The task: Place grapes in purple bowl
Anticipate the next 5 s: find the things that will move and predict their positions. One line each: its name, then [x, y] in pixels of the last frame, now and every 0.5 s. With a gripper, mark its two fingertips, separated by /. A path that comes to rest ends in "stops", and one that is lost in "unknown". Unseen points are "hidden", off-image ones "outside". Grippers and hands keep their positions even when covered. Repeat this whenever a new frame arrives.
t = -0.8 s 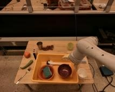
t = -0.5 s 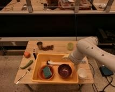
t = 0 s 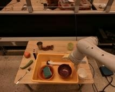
robot's right gripper: [75, 69]/[62, 60] [75, 69]/[62, 60] [75, 69]/[62, 60] [74, 68]/[62, 58] [70, 57]/[59, 49] [63, 48]/[55, 40] [57, 46]/[52, 37] [58, 46]/[52, 37] [54, 47]/[48, 39] [51, 49]/[46, 40] [51, 50]/[47, 41]

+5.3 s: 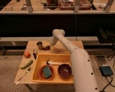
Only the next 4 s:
bunch of dark red grapes: [48, 48] [48, 48] [49, 49] [51, 49] [55, 46] [59, 49] [60, 56] [62, 64] [62, 65]
robot's right gripper: [50, 51]/[47, 42] [49, 52]/[46, 44] [49, 51]/[47, 47] [50, 48]/[50, 47] [54, 43]/[54, 42] [62, 43]/[61, 42] [62, 51]/[61, 50] [62, 59]/[61, 58] [65, 63]/[61, 58]

